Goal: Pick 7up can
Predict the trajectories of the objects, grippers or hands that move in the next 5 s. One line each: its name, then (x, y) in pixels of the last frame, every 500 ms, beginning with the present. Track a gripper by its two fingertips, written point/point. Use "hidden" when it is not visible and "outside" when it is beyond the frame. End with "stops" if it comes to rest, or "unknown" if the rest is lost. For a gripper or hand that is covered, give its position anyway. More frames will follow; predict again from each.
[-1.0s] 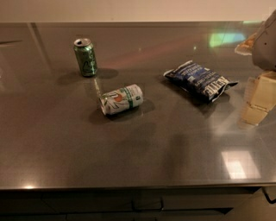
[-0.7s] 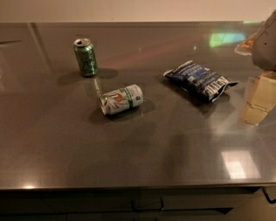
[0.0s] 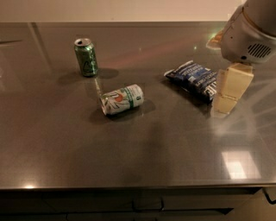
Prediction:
white 7up can: (122, 100) (122, 100) (122, 100) (122, 100) (122, 100) (122, 100) (122, 100) (122, 99) (122, 98) (122, 90) (122, 72)
robot gripper: (218, 116)/(208, 46) (189, 110)/(177, 46) (166, 109)/(149, 50) (151, 112)/(130, 57) (139, 116)/(116, 65) (135, 119)/(111, 71) (132, 118)/(112, 77) (130, 115)/(115, 83) (128, 107)/(121, 88) (129, 99)/(121, 79) (128, 82)/(120, 62)

